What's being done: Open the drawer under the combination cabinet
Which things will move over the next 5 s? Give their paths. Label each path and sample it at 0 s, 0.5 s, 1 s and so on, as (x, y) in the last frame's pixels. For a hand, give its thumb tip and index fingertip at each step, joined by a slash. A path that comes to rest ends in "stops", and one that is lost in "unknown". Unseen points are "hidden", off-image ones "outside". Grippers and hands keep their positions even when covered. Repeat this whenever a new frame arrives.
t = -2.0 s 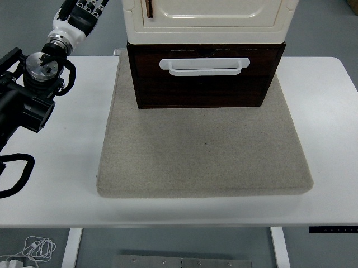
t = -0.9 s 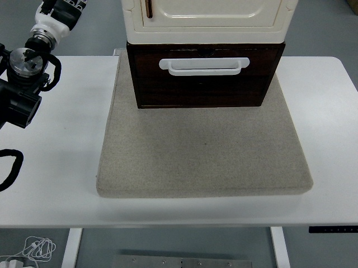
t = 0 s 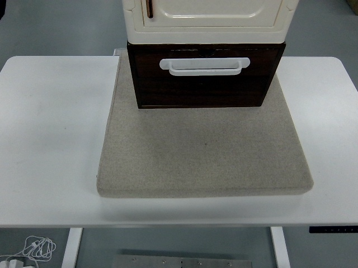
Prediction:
black and white robot hand: outside outside outside outside (231, 67)/(262, 25) (198, 106)/(231, 62) (199, 100)/(227, 59) (198, 99)/(223, 60) (196, 95)/(218, 55) (199, 99)/(223, 62) (198, 101)/(220, 65)

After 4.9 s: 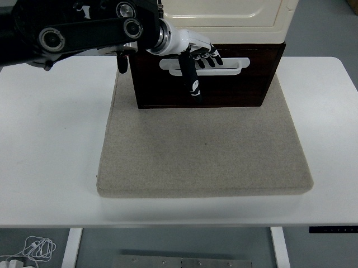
dark wooden drawer with white handle: (205, 64) (205, 64) (206, 66) (206, 69) (206, 72) stops
black and white robot hand: (198, 101)/(221, 64) (197, 103)/(219, 66) (200, 106)/(224, 71) (200, 110)/(226, 75) (201, 115)/(229, 81) (200, 116)/(230, 83) (201, 118)/(232, 84) (203, 122)/(236, 89) (207, 113)/(240, 79) (205, 111)/(235, 77) (203, 112)/(233, 78)

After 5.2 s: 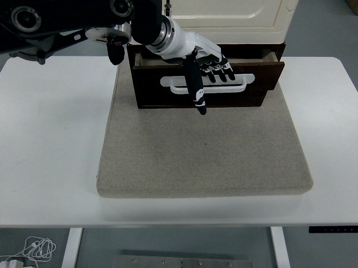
black and white robot hand: (203, 113)/(233, 79) (206, 114)/(238, 81) (203, 114)/(233, 80) (201, 115)/(231, 83) (201, 116)/(230, 84) (200, 118)/(230, 86) (202, 120)/(232, 88) (231, 98)/(268, 57) (274, 61)/(321, 8) outside outside

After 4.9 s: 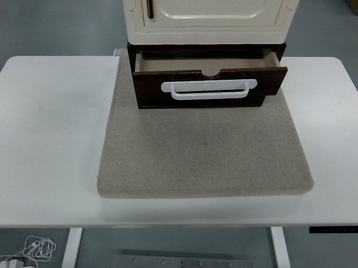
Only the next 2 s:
black and white robot hand: outside outside outside (42, 1)/(58, 0) (61, 5)/(73, 1)

